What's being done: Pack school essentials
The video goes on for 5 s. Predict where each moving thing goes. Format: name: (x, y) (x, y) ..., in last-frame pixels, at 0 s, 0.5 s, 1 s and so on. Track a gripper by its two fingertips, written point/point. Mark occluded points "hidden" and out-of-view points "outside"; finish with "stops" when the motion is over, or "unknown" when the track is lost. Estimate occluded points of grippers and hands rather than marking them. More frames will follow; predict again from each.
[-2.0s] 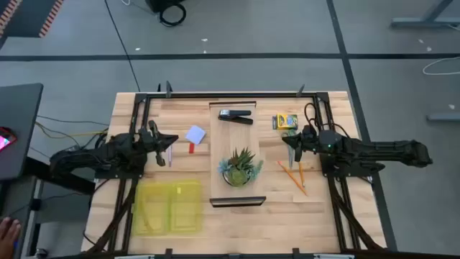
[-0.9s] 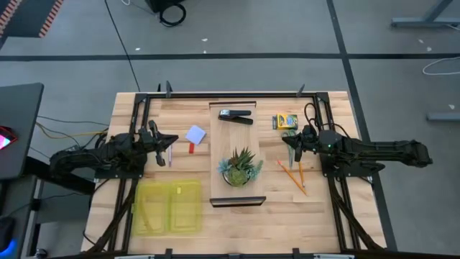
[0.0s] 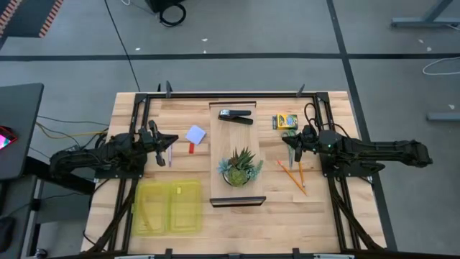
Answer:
robot's left gripper: (178, 136)/(178, 138) (178, 136)/(178, 137) (177, 134)/(177, 135) (177, 134)/(177, 134) (172, 137)/(174, 138) (168, 146)/(172, 146) (167, 147)/(171, 147) (179, 144)/(183, 145) (178, 137)/(182, 138) (186, 128)/(190, 129) (184, 131)/(196, 137)

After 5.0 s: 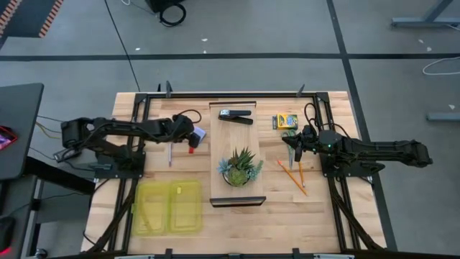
robot's left gripper: (184, 131)/(196, 137) (189, 127)/(202, 136) (191, 127)/(204, 134) (192, 129)/(205, 137) (194, 132)/(206, 142) (193, 134)/(203, 143) (195, 133)/(203, 142) (194, 134)/(202, 142) (188, 131)/(196, 140) (185, 138)/(193, 147) (186, 140)/(192, 147)

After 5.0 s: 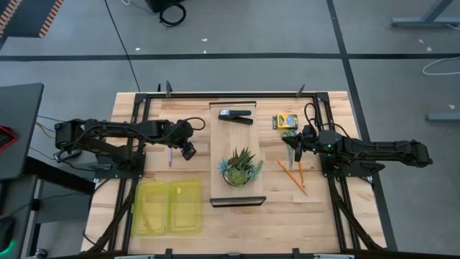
robot's left gripper: (186, 140)/(192, 147) (187, 147)/(192, 153) (185, 163)/(188, 169) (184, 176)/(185, 185) (188, 188)/(189, 196) (189, 184)/(190, 198) (189, 184)/(190, 201) (186, 182)/(184, 201) (184, 182)/(183, 201) (181, 182)/(181, 201) (174, 177)/(175, 195)

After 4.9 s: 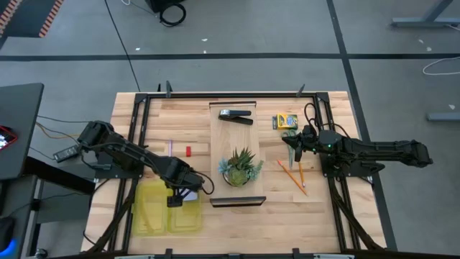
robot's left gripper: (175, 179)/(175, 198) (169, 162)/(174, 177) (160, 156)/(172, 161) (164, 149)/(173, 150) (168, 152)/(175, 151) (169, 155)/(173, 154) (171, 155)/(172, 155) (171, 155)/(172, 155) (172, 154)/(174, 154) (176, 160)/(177, 160) (179, 178)/(181, 178)

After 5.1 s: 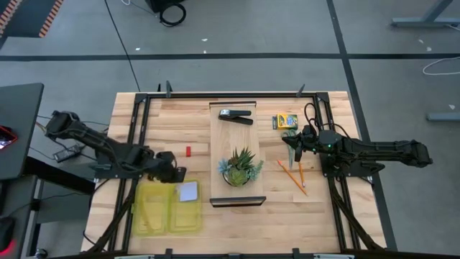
purple and white pen: hidden (182, 197) (188, 207) hidden hidden hidden (203, 212) stops
robot's left gripper: (180, 182)/(181, 182) (182, 199)/(183, 198) (188, 208)/(190, 208) (193, 212)/(194, 212) (195, 211)/(198, 211) (194, 209)/(202, 209) (185, 192)/(190, 193) (177, 167)/(183, 167) (179, 150)/(188, 150) (184, 152)/(193, 152) (184, 154)/(188, 154)

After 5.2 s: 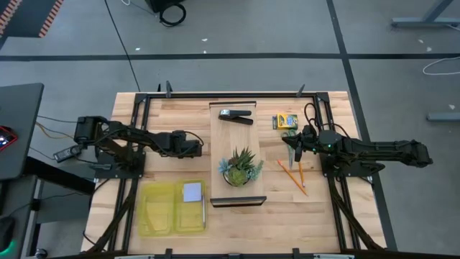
robot's left gripper: (185, 154)/(187, 154) (184, 155)/(186, 155) (187, 163)/(189, 163) (192, 179)/(194, 179) (188, 190)/(189, 192) (185, 190)/(186, 192) (182, 183)/(182, 187) (182, 181)/(182, 189) (189, 181)/(189, 185) (184, 152)/(184, 153) (175, 129)/(175, 129)

